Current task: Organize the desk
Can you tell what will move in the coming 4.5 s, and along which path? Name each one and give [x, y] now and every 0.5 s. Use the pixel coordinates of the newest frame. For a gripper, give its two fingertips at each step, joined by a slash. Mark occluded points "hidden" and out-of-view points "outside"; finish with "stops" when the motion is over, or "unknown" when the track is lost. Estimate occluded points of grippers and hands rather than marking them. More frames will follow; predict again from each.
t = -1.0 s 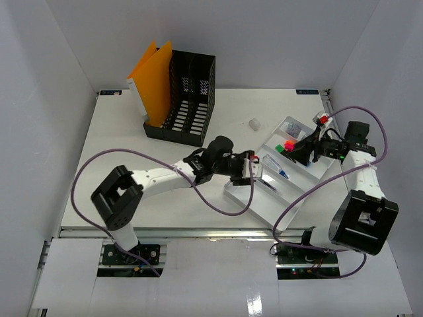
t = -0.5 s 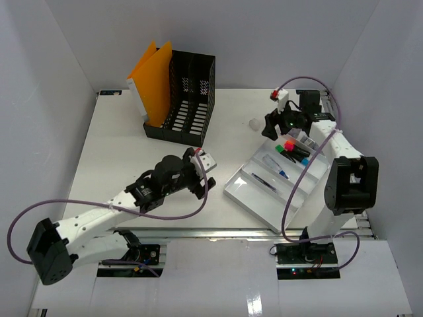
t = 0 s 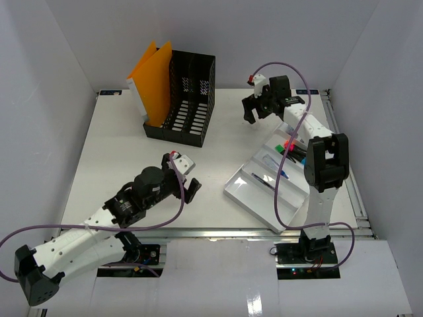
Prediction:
clear tape roll: [254, 124] [254, 124] [254, 124] [254, 124] [254, 124] [254, 127] [252, 145] [249, 177] [252, 188] [252, 188]
robot's left gripper: [184, 167]/[201, 184] [184, 169]/[201, 185] [185, 170]/[202, 186] [185, 171]/[201, 187] [185, 172]/[202, 188] [185, 172]/[202, 188] [185, 171]/[201, 187] [185, 171]/[201, 187] [187, 172]/[204, 188] [182, 161]/[198, 169]
robot's right gripper: [245, 118]/[260, 108] [247, 114]/[262, 104] [249, 112]/[264, 103] [246, 112]/[261, 104] [248, 126]/[261, 119] [253, 124]/[257, 123] [249, 138]/[251, 135] [246, 190]/[246, 187] [247, 192]/[252, 175] [270, 148]/[288, 136]

